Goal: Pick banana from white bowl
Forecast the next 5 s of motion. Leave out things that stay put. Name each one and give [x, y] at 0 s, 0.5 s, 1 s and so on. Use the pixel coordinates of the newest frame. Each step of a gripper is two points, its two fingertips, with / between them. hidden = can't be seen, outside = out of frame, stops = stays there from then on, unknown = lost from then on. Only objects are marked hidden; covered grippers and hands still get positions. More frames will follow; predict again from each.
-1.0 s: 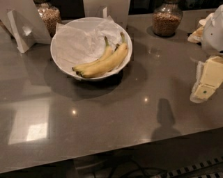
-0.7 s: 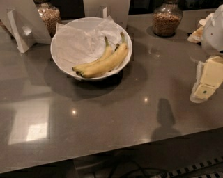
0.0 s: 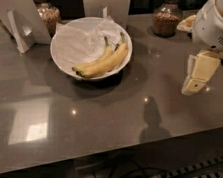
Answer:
robot gripper: [177, 28]/[184, 93] [153, 9]/[168, 79] [143, 4]/[162, 74] [135, 7]/[156, 72] [119, 17]/[141, 68] [103, 26]/[126, 64] [95, 34]/[118, 66] [93, 41]/[116, 68] [95, 45]/[115, 68] [100, 47]/[117, 67] [101, 46]/[122, 67]

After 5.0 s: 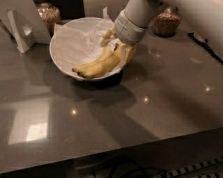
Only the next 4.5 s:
yellow banana: [108, 63] [108, 63] [108, 63] [107, 63] [107, 63] [107, 63] [107, 63] [108, 63] [110, 64] [116, 53]
robot gripper: [101, 46]/[122, 67] [100, 45]/[120, 67] [98, 45]/[116, 66] [95, 46]/[114, 66] [94, 49]/[113, 68] [95, 55]/[113, 69] [97, 59]/[113, 70] [100, 60]/[113, 70] [103, 60]/[116, 70] [110, 49]/[120, 62]

